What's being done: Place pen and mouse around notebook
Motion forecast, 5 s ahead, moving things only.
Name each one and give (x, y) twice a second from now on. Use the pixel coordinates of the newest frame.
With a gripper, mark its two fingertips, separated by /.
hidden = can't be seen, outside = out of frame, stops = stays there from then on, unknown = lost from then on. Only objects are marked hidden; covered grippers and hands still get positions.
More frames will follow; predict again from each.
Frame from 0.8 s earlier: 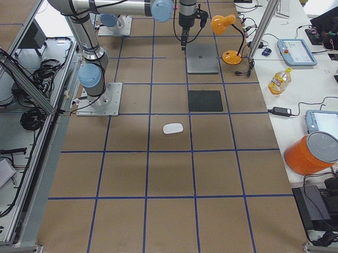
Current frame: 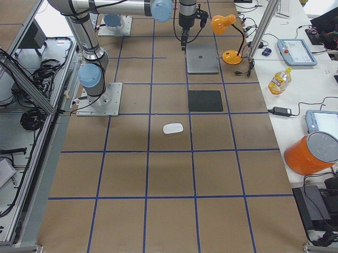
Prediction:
white computer mouse: (173, 128) (173, 128) (173, 128) (173, 128) (173, 128) (173, 128) (173, 128) (181, 122) (197, 107) (199, 104) (202, 101)
pink pen: hidden hidden hidden hidden (170, 8) (170, 8) (171, 7) (169, 20) (167, 38) (169, 45) (171, 51)
right gripper: (183, 51)/(183, 47) (185, 57)/(185, 54) (184, 71)/(184, 67) (181, 97)/(181, 92) (179, 123)/(178, 117) (177, 133)/(177, 126) (176, 133)/(176, 126) (184, 127)/(183, 120) (200, 112)/(199, 105) (202, 109)/(202, 102) (205, 106)/(205, 99)
left gripper: outside outside outside outside (173, 9)/(173, 6) (173, 8)/(173, 6) (173, 7)/(173, 5) (172, 20)/(171, 18) (171, 37)/(168, 35) (173, 43)/(168, 42) (174, 49)/(167, 48)

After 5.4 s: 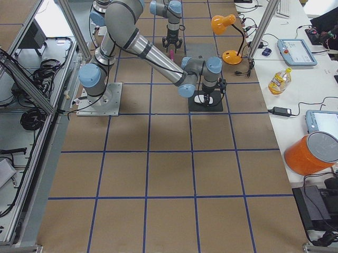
right gripper: (207, 104)/(206, 96) (202, 87)/(202, 81) (197, 70)/(197, 66) (185, 60)/(185, 57) (175, 52)/(175, 48) stops
left gripper: (176, 53)/(167, 52) (180, 31)/(170, 31) (183, 12)/(173, 12) outside outside outside outside outside outside outside outside

